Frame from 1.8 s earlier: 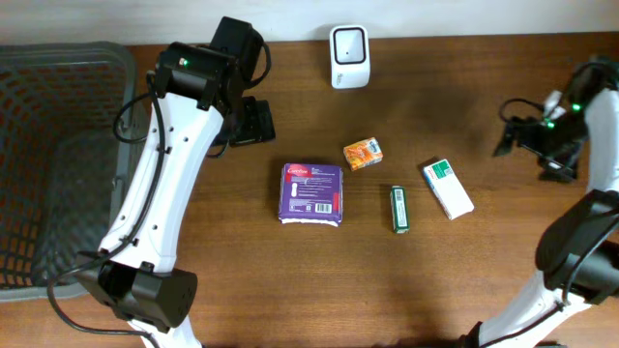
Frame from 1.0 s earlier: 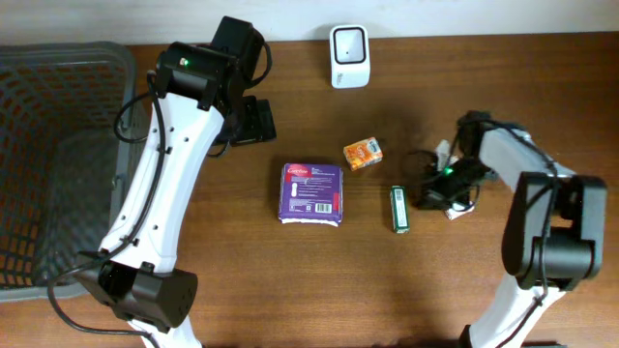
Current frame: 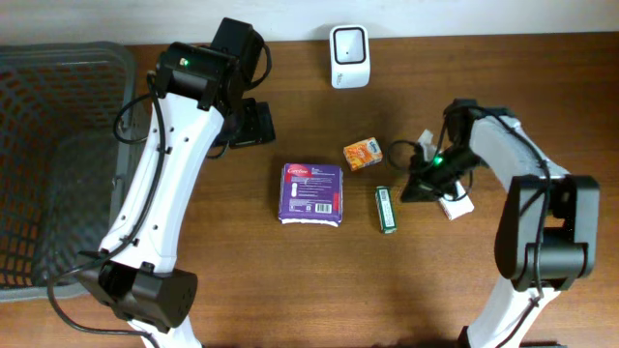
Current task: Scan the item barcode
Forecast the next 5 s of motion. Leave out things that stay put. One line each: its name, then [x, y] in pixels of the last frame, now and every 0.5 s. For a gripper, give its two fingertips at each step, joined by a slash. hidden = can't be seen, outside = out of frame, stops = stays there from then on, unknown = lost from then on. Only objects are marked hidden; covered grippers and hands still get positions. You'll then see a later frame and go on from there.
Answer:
slim dark green box: [386, 210] [404, 213] [423, 215] [414, 215] [386, 213] [371, 209] [368, 185] [369, 169] [370, 170] [407, 194] [409, 204]
purple Carefree pack: [310, 194] [310, 194] [310, 194] [310, 194] [310, 194] [310, 194] [310, 194] [310, 194] [310, 194] [307, 194] [296, 191]
robot's left gripper: [203, 148]/[257, 137] [203, 146]/[258, 135] [205, 149]/[259, 140] [205, 149]/[259, 139] [290, 177]/[333, 177] [365, 220]/[380, 221] [362, 188]/[367, 183] [372, 181]/[375, 176] [363, 185]/[376, 171] [302, 175]/[319, 162] [268, 157]/[292, 148]
robot's right gripper: [404, 199]/[404, 200] [364, 203]/[364, 203] [407, 210]/[407, 210] [435, 210]/[436, 210] [396, 172]/[437, 182] [445, 155]/[487, 172] [394, 157]/[407, 180] [367, 149]/[371, 170] [369, 155]/[370, 161] [422, 179]/[431, 183] [396, 195]/[424, 200]

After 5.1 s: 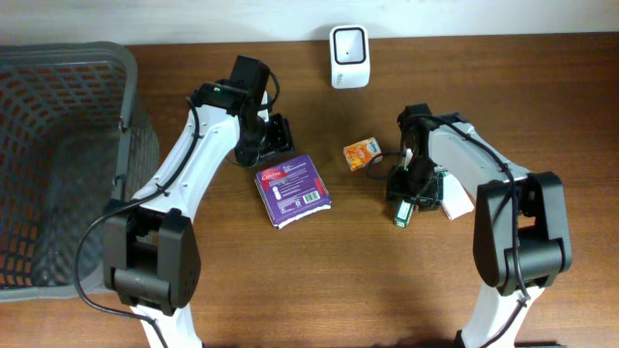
slim dark green box: [407, 205] [387, 138] [367, 71] [430, 75] [609, 151] [617, 206] hidden hidden hidden [617, 206] [617, 206]
purple Carefree pack: [293, 190] [293, 190] [293, 190] [293, 190] [293, 190] [293, 190] [306, 190] [339, 208] [342, 216] [338, 222] [325, 211]
robot's left gripper: [266, 159]/[291, 150] [262, 162]/[290, 151] [261, 162]/[290, 151] [268, 164]/[298, 154] [266, 164]/[297, 155] [231, 147]/[275, 140] [272, 200]/[302, 189] [279, 161]/[311, 163] [279, 191]/[309, 189] [261, 220]/[300, 216] [312, 216]/[317, 215]
robot's right gripper: [392, 205]/[418, 210] [391, 132]/[397, 133] [350, 42]/[353, 43] [357, 50]/[360, 51] [616, 144]/[617, 147] [601, 140]/[617, 183] [490, 97]/[514, 133] [478, 110]/[508, 142] [365, 157]/[402, 155] [352, 211]/[366, 205] [365, 198]/[380, 196]

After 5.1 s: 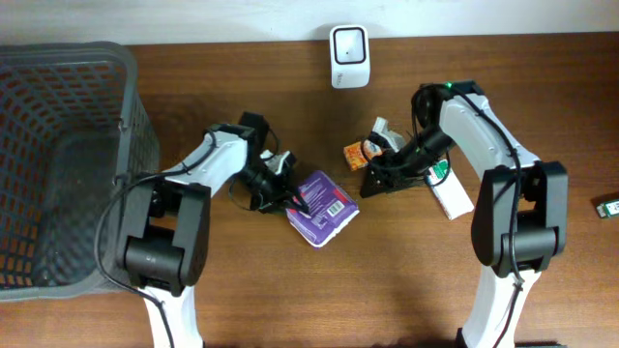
purple Carefree pack: [322, 208] [343, 188] [358, 194] [373, 201] [379, 205] [379, 206] [379, 204] [379, 199] [397, 179] [479, 138] [562, 97]
robot's left gripper: [301, 214]/[306, 212] [325, 195]/[326, 194] [330, 178]/[331, 175] [269, 162]/[308, 158] [249, 172]/[291, 169] stops
robot's right gripper: [363, 196]/[386, 192] [352, 164]/[364, 183] [355, 158]/[356, 167] [391, 166]/[402, 165] [361, 206]/[405, 207] [386, 205]/[386, 205] [386, 200]/[386, 200] [385, 204]/[412, 213] [399, 163]/[399, 163] [357, 45]/[357, 46] [528, 62]/[528, 62]

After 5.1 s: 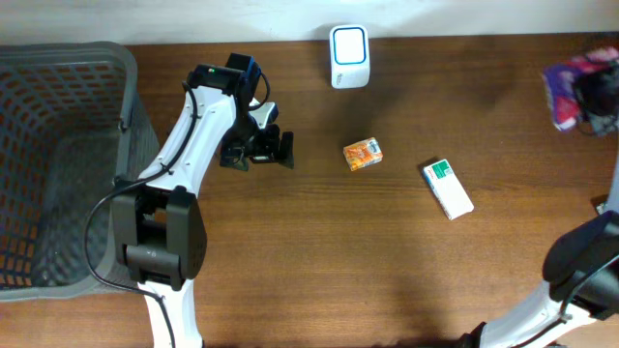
purple Carefree pack: [578, 89] [602, 166] stops
white Panadol box: [448, 189] [448, 189] [448, 189] [442, 190] [421, 194] [419, 193] [419, 192] [414, 191] [412, 190] [411, 192] [427, 205]
robot's left gripper: [249, 170]/[292, 167] [250, 166]/[292, 164] [251, 168]/[293, 165] [307, 168]/[347, 176] stops
robot's right gripper: [590, 109]/[590, 109] [602, 156]/outside [560, 187]/[598, 233] [441, 166]/[482, 173] [403, 202]/[430, 214] [402, 193]/[429, 204] [415, 201]/[448, 209] [400, 181]/[426, 197] [430, 186]/[443, 193] [422, 193]/[423, 193] [448, 193]/[452, 194]

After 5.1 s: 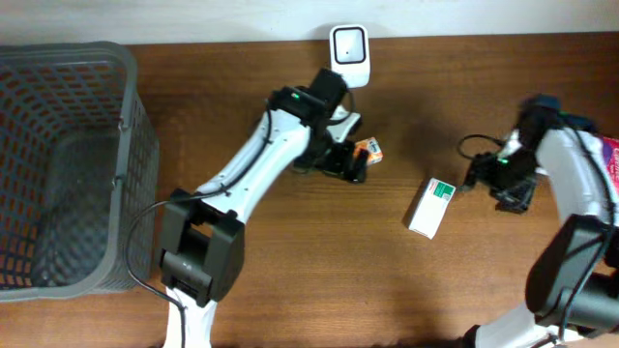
white Panadol box: [431, 208] [431, 208] [419, 203] [410, 199] [398, 197] [382, 200] [391, 201] [387, 208] [383, 214] [387, 218] [394, 220]
robot's left gripper: [324, 169]/[364, 179] [391, 204]/[391, 204] [394, 220]/[394, 220] [387, 205]/[387, 205] [382, 205]/[382, 205] [317, 188]/[317, 188] [389, 202]/[389, 202] [366, 204]/[366, 204] [379, 203]/[379, 203] [324, 192]/[324, 192] [357, 205]/[357, 205]
robot's right gripper: [464, 189]/[494, 206] [442, 218]/[442, 218] [424, 189]/[424, 189] [425, 198]/[425, 198] [406, 191]/[406, 191] [402, 187]/[402, 187] [422, 202]/[422, 202] [404, 200]/[404, 200] [392, 200]/[392, 200] [379, 203]/[379, 203] [415, 215]/[415, 215]

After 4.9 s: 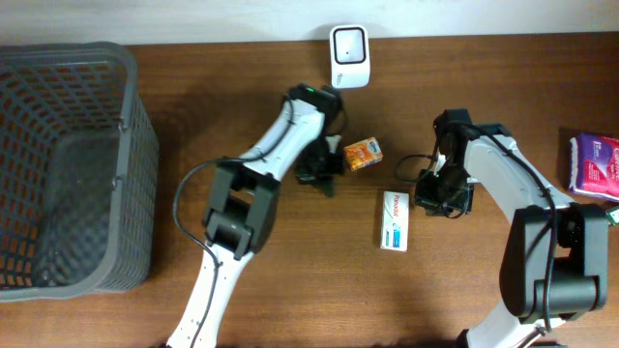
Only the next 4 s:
white Panadol box: [395, 220] [392, 220] [381, 219] [367, 219] [357, 217] [351, 216] [358, 217] [363, 207] [365, 196]
robot's left gripper: [331, 195]/[331, 195] [374, 210]/[374, 210] [353, 201]/[353, 201] [338, 196]/[338, 195] [347, 207]/[347, 207] [334, 211]/[334, 211] [348, 231]/[362, 229] [349, 211]/[349, 211] [352, 214]/[357, 212]
robot's right gripper: [427, 214]/[427, 214] [402, 216]/[402, 216] [382, 213]/[408, 223] [380, 220]/[380, 220] [359, 222]/[366, 226] [356, 216]/[375, 226] [377, 205]/[401, 222] [375, 207]/[398, 222] [368, 198]/[372, 202]

